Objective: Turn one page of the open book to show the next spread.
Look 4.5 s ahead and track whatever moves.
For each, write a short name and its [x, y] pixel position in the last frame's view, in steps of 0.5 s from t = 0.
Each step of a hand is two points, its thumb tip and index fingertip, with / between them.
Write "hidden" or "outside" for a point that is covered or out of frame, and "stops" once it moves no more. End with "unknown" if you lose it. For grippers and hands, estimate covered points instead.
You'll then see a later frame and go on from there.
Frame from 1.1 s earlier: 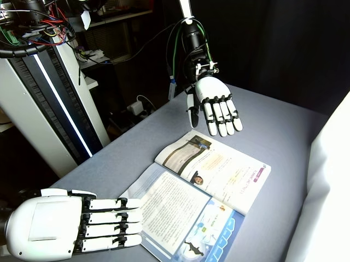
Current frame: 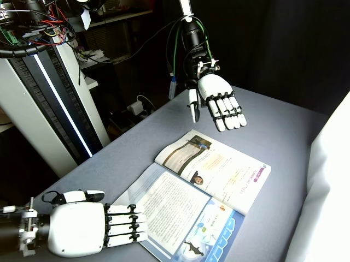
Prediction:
printed book page: [178, 217] [180, 215] [190, 207] [203, 186] [209, 171] [213, 166] [214, 166] [212, 170] stops
left robot hand: [104, 194]/[144, 208] [108, 194]/[148, 208] [122, 187]/[161, 198] [142, 170]/[179, 175] [158, 140]/[196, 137] [162, 107]/[198, 91] [144, 98]/[184, 82] [124, 109]/[168, 98] [111, 141]/[161, 146] [103, 163]/[151, 181]
right robot hand: [196, 122]/[222, 130] [196, 121]/[222, 129] [196, 119]/[223, 126] [201, 116]/[225, 123] [201, 112]/[229, 118] [201, 111]/[229, 117] [201, 107]/[229, 112] [204, 103]/[230, 102] [198, 108]/[224, 109] [189, 121]/[215, 127]

